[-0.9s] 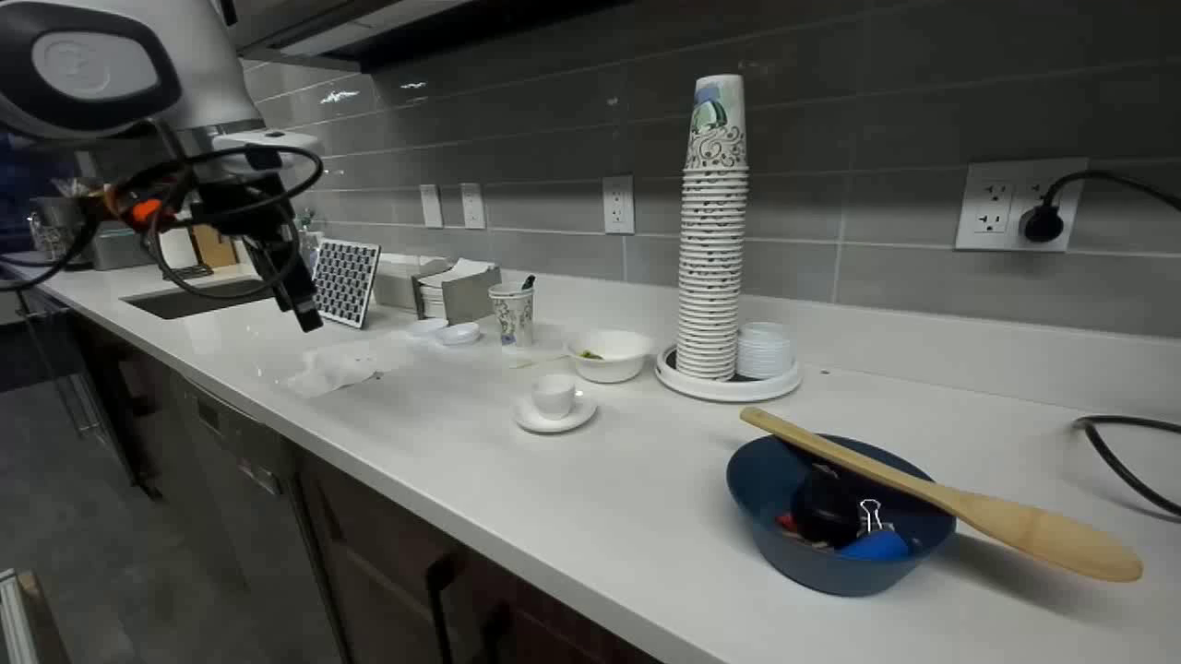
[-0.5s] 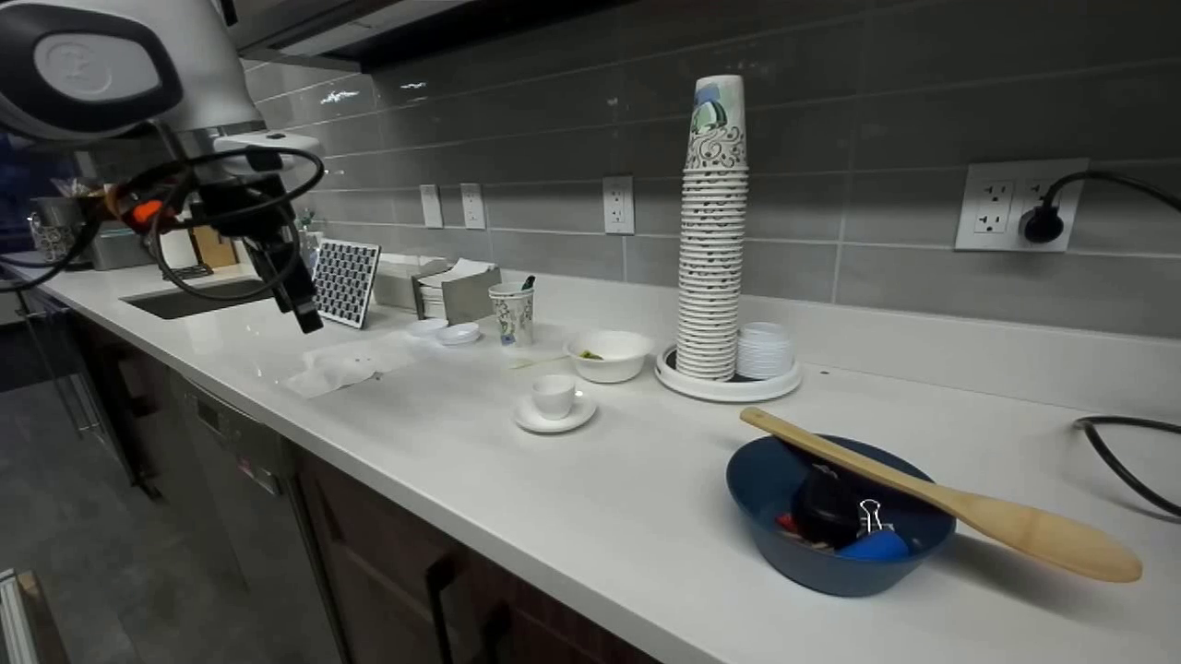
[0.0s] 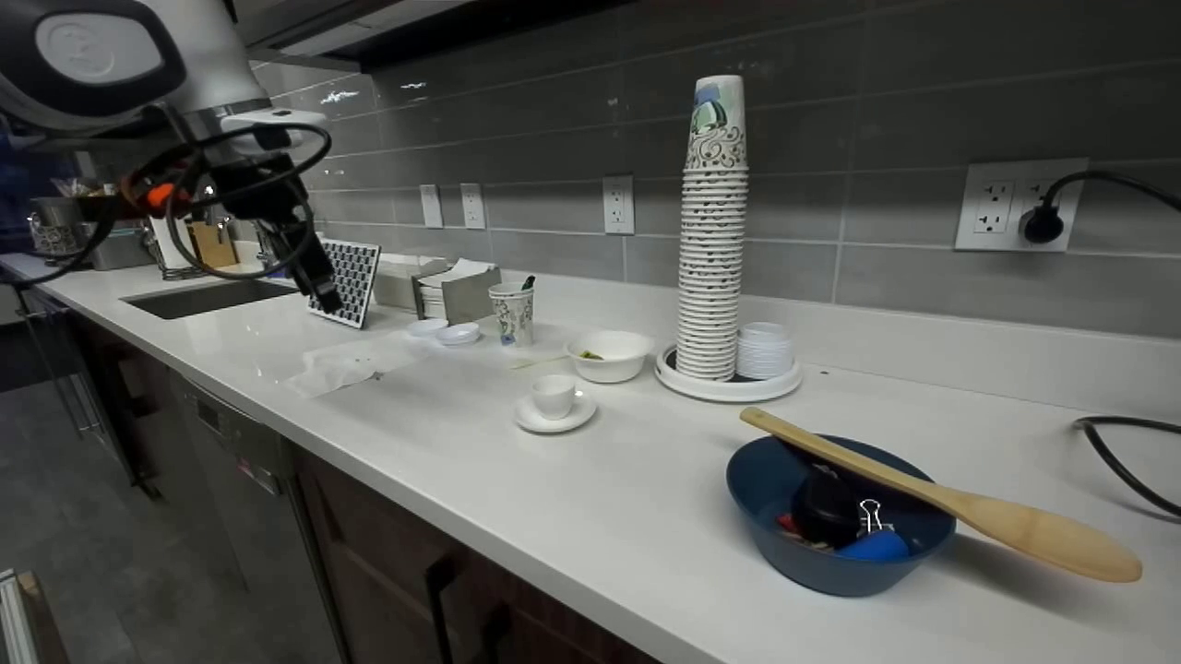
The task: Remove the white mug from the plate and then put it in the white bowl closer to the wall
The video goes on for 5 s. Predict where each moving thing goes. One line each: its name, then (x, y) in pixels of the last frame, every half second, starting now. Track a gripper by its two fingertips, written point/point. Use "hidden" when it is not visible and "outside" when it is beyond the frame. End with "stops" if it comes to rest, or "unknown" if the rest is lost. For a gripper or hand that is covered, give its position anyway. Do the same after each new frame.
small white mug: (552, 395) (552, 395) (552, 395) (552, 395) (552, 395) (552, 395) (552, 395) (552, 395) (553, 395) (561, 369) (575, 327)
gripper: (331, 311)/(310, 295) (420, 273)/(395, 261) (459, 275)/(431, 263) (481, 316)/(452, 302) (529, 349)/(494, 334) (543, 366)/(505, 352) (548, 382)/(511, 369) (549, 391)/(520, 384) (541, 394)/(535, 393) (542, 382)/(538, 381) (542, 322)/(538, 322)

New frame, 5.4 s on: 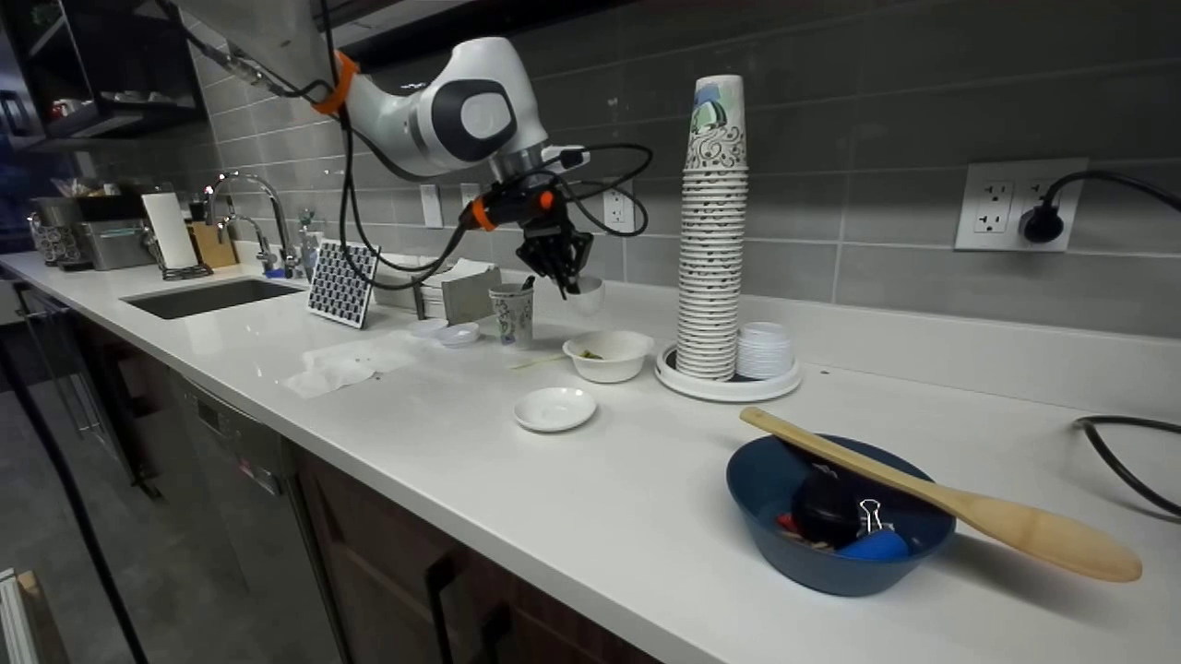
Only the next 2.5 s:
small white mug: (585, 293) (597, 317) (609, 336) (618, 349) stops
gripper: (573, 298)/(569, 298) (587, 321)/(583, 321) (598, 346)/(593, 346) (605, 343)/(577, 341) (564, 309)/(523, 300) (505, 303)/(464, 289)

